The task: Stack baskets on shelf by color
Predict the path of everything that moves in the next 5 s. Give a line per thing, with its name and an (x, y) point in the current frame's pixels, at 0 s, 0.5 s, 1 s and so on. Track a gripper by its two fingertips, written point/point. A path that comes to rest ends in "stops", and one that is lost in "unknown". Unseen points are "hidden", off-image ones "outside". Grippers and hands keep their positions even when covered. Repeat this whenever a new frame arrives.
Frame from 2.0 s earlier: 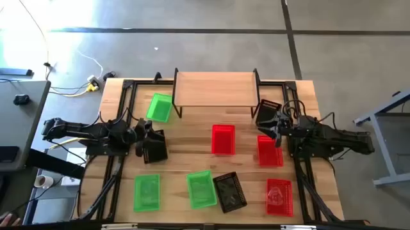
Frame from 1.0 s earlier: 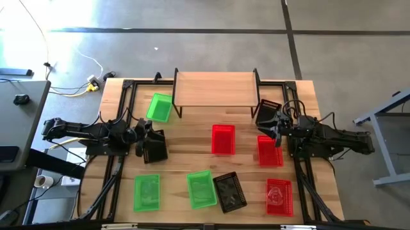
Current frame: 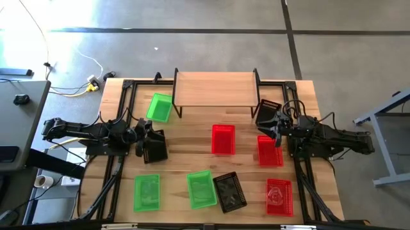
robot's right gripper: (257, 128)/(258, 124) (257, 128)/(258, 124) (257, 127)/(258, 124) (265, 116)/(263, 114) (263, 109)/(262, 106) (236, 128)/(235, 124) (219, 156)/(217, 150) (213, 184)/(211, 177) (211, 188)/(209, 181) (217, 188)/(214, 181) (212, 204)/(209, 197)

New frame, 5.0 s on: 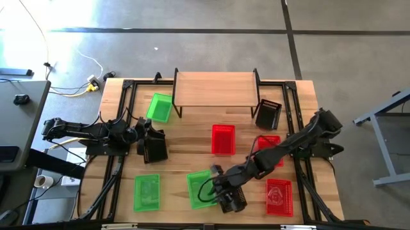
green plastic basket: (202, 189) (202, 189) (202, 189) (202, 189) (202, 189) (201, 188) (199, 187) (198, 186) (196, 184) (191, 180) (187, 170)
robot's right gripper: (212, 204)/(209, 197) (210, 208)/(207, 202) (209, 208)/(206, 202) (210, 208)/(208, 202) (211, 209)/(209, 203) (210, 206)/(208, 203) (210, 204)/(210, 203) (209, 201)/(209, 201) (205, 199)/(205, 199) (195, 193)/(195, 193) (188, 184)/(188, 184)

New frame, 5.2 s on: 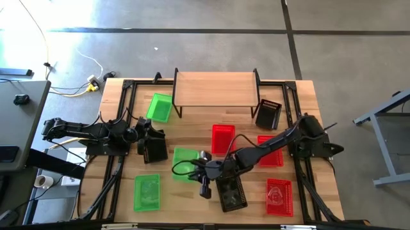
green plastic basket: (186, 165) (203, 129) (219, 93) (230, 91) (240, 90) (243, 88) stops
robot's left gripper: (165, 137)/(165, 141) (165, 137)/(165, 141) (165, 137)/(165, 141) (165, 137)/(165, 141) (165, 137)/(165, 141) (165, 136)/(165, 140) (165, 136)/(165, 140) (165, 137)/(165, 139) (165, 136)/(165, 138) (163, 132)/(161, 134) (159, 129)/(156, 133)
robot's right gripper: (189, 177)/(189, 177) (199, 145)/(199, 145) (224, 109)/(224, 109) (242, 100)/(242, 100) (245, 100)/(245, 100) (246, 100)/(246, 100) (247, 99)/(247, 99) (247, 100)/(248, 96) (248, 100)/(249, 95) (244, 101)/(245, 96) (241, 107)/(243, 102)

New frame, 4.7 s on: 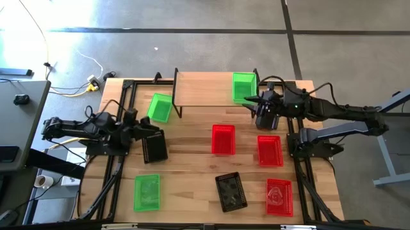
black plastic basket: (154, 146) (154, 146) (154, 146) (154, 146) (154, 146) (154, 146) (164, 128) (173, 110) (183, 91) (189, 80) (190, 85)
robot's left gripper: (160, 130)/(156, 133) (160, 131)/(158, 136) (160, 146)/(160, 152) (159, 155)/(159, 161) (159, 157)/(159, 164) (158, 158)/(158, 163) (161, 164)/(161, 164) (174, 154)/(174, 154) (184, 108)/(184, 108) (190, 94)/(190, 94) (189, 103)/(189, 103)
robot's right gripper: (242, 104)/(243, 99) (242, 110)/(244, 105) (239, 116)/(241, 112) (237, 118)/(239, 114) (237, 119)/(239, 114) (237, 119)/(239, 115) (237, 119)/(239, 115) (237, 119)/(239, 114) (239, 116)/(241, 111) (239, 108)/(242, 103) (239, 106)/(242, 102)

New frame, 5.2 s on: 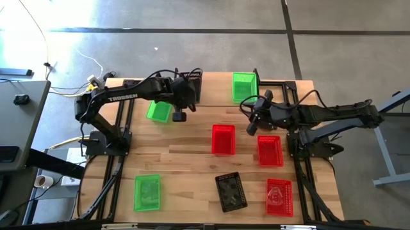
red plastic basket: (270, 151) (270, 151) (270, 151) (270, 151) (270, 151) (270, 151) (270, 151) (270, 151) (262, 147) (252, 142) (227, 134)
robot's right gripper: (239, 109)/(241, 105) (238, 115)/(240, 111) (238, 117)/(239, 113) (239, 130)/(240, 126) (258, 152)/(258, 148) (266, 167)/(266, 162) (268, 170)/(268, 165) (269, 169)/(270, 165) (267, 167)/(267, 167) (250, 156)/(250, 156) (238, 146)/(238, 146)

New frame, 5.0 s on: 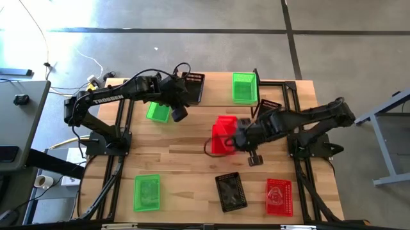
red plastic basket: (227, 134) (213, 98) (213, 86) (214, 74) (214, 78) (216, 84) (217, 87) stops
robot's left gripper: (181, 101)/(184, 105) (176, 106)/(179, 110) (173, 112)/(176, 117) (173, 112)/(176, 116) (173, 112)/(176, 116) (173, 112)/(176, 116) (173, 112)/(176, 117) (173, 113)/(176, 117) (173, 113)/(176, 117) (172, 113)/(175, 117) (163, 122)/(165, 127)
robot's right gripper: (238, 146)/(238, 146) (220, 115)/(220, 115) (211, 77)/(211, 77) (213, 78)/(213, 78) (214, 97)/(214, 97) (218, 101)/(218, 101) (218, 103)/(218, 103) (217, 102)/(217, 102) (216, 102)/(217, 99) (213, 101)/(214, 97) (220, 91)/(220, 87)

